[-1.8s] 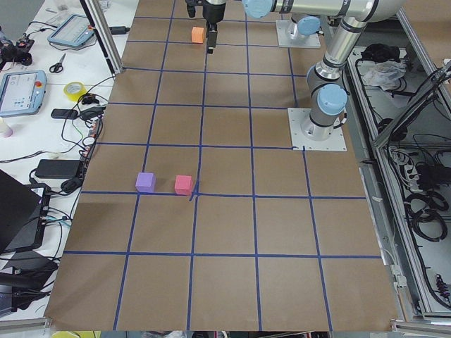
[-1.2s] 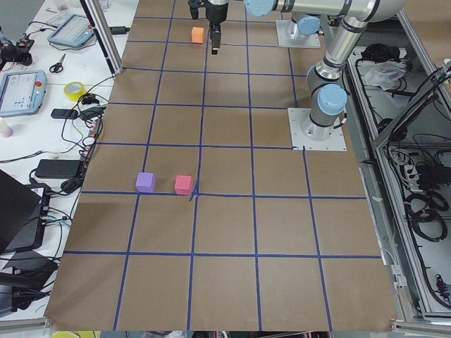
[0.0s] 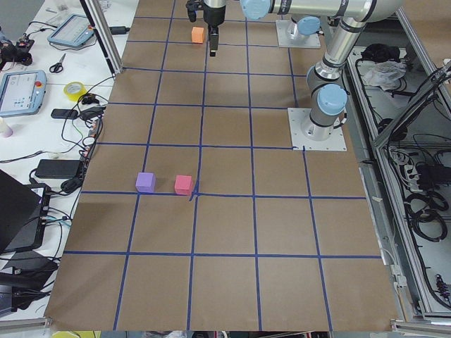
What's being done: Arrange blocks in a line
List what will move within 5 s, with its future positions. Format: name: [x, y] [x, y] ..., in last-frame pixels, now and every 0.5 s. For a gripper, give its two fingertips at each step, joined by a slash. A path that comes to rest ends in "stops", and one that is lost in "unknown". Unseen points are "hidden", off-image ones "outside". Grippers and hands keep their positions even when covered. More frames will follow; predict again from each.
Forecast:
orange block: [198, 35] [198, 35] [198, 35] [198, 35] [198, 35] [198, 35] [198, 35] [198, 35] [195, 36] [194, 44] [196, 60]
robot's right gripper: outside outside [216, 0]/outside [206, 15]/[208, 6] [196, 31]/[199, 22] [196, 35]/[200, 26] [197, 39]/[201, 30] [198, 41]/[201, 34] [196, 39]/[198, 34] [195, 50]/[195, 44] [198, 69]/[197, 63]

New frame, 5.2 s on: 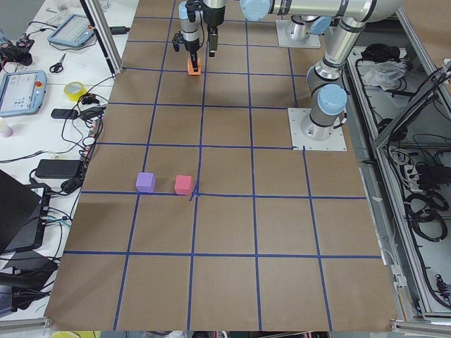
orange block: [195, 67] [195, 70] [196, 73] [196, 74] [196, 74] [196, 74] [196, 74] [196, 74] [196, 74] [191, 74] [186, 76]
robot's left gripper: [212, 57]/[210, 43] [212, 57]/[210, 43] [213, 57]/[211, 43] [212, 56]/[211, 41] [206, 61]/[203, 46] [194, 63]/[192, 49] [195, 69]/[194, 57] [196, 77]/[195, 66] [197, 81]/[195, 70] [194, 80]/[193, 74] [184, 83]/[183, 76]
robot's right gripper: [196, 73]/[195, 66] [196, 78]/[197, 72] [198, 81]/[199, 73] [196, 68]/[197, 58] [198, 29]/[200, 20] [208, 1]/outside outside outside outside stops

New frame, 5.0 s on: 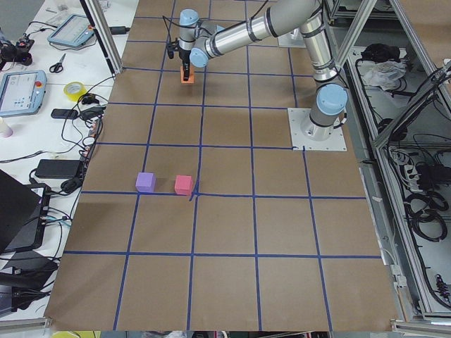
orange block: [187, 75] [175, 88] [171, 112] [167, 137] [164, 156] [162, 165] [160, 175] [162, 178] [164, 180] [166, 182] [168, 183]
robot's left gripper: [185, 81]/[185, 75] [171, 98]/[171, 91] [163, 117]/[164, 110] [160, 145]/[163, 137] [158, 168]/[161, 158] [152, 176]/[156, 166] [154, 181]/[157, 171] [158, 185]/[161, 175] [160, 186]/[162, 175] [163, 188]/[166, 178] [166, 189]/[168, 179]

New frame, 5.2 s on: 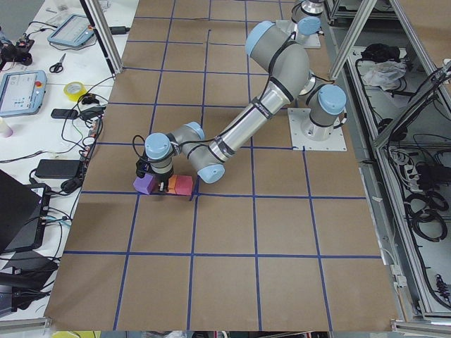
robot's left gripper: [166, 190]/[168, 179] [167, 192]/[168, 182] [165, 192]/[167, 181] [164, 192]/[166, 182] [163, 191]/[165, 180] [164, 191]/[166, 181] [162, 192]/[165, 174] [162, 176]/[167, 157] [186, 142]/[190, 122] [208, 114]/[211, 95] [210, 93]/[211, 76]

